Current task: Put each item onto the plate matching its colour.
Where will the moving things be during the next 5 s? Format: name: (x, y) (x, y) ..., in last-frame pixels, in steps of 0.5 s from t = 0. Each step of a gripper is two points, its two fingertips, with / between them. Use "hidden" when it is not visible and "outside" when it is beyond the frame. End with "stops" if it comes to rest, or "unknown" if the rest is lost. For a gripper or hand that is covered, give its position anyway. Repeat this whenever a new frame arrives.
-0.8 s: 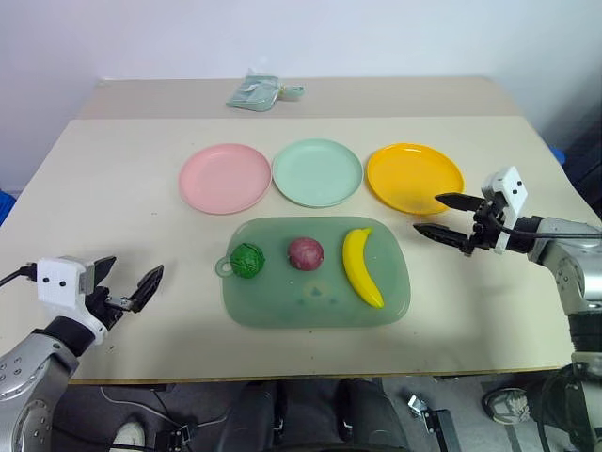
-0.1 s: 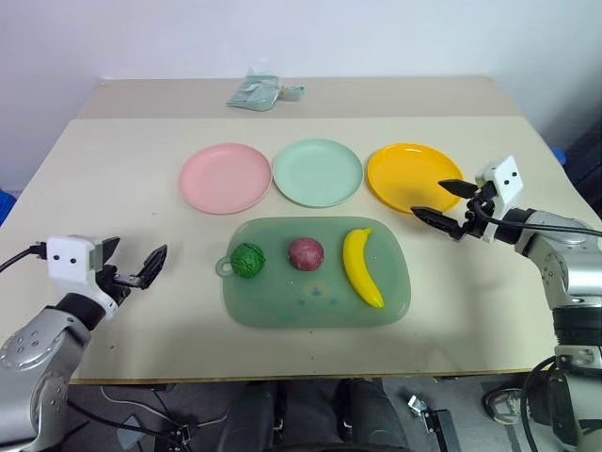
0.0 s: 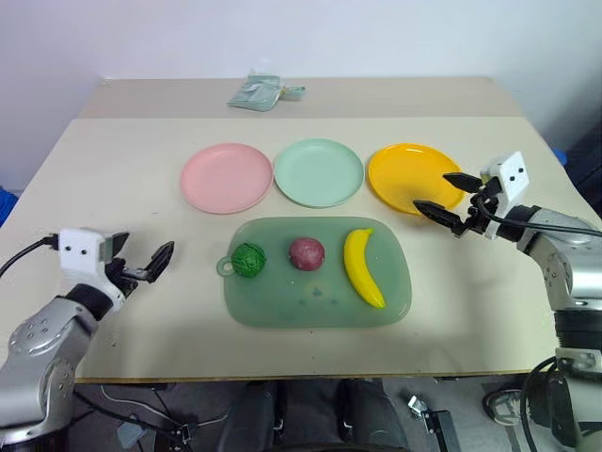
green round vegetable: (247, 260) (247, 260) (247, 260) (247, 260) (253, 220) (282, 200) (317, 188) (323, 188) (325, 188) (325, 188) (319, 188)
purple-red round fruit: (307, 253) (307, 253) (307, 253) (307, 253) (309, 253) (309, 253) (309, 253) (313, 253) (316, 230) (252, 183) (231, 175)
left gripper: (129, 233)/(174, 242) (168, 213)/(206, 226) (201, 213)/(234, 232) (231, 236)/(259, 263) (245, 206)/(265, 224) (271, 170)/(294, 186) (301, 137)/(330, 153) (309, 208)/(321, 247) (308, 216)/(319, 243) (244, 181)/(260, 193) (214, 164)/(245, 184)
right gripper: (443, 175)/(413, 202) (437, 194)/(407, 220) (422, 205)/(396, 233) (381, 222)/(362, 261) (363, 229)/(346, 272) (369, 221)/(348, 260) (380, 209)/(352, 243) (379, 228)/(358, 266) (380, 233)/(360, 273) (376, 228)/(354, 266) (375, 217)/(347, 246)

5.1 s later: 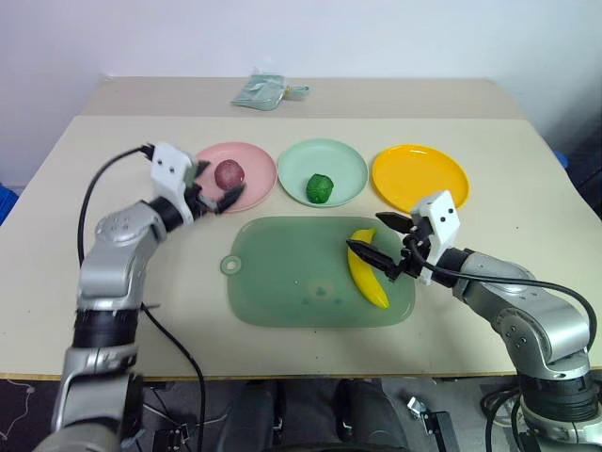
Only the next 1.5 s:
yellow banana: (363, 268) (375, 229) (387, 189) (407, 164)
left gripper: (210, 162)/(245, 185) (237, 192)/(266, 221) (264, 222)/(287, 258) (280, 238)/(302, 279)
right gripper: (375, 215)/(346, 241) (385, 197)/(360, 219) (395, 178)/(374, 197) (411, 153)/(393, 175)

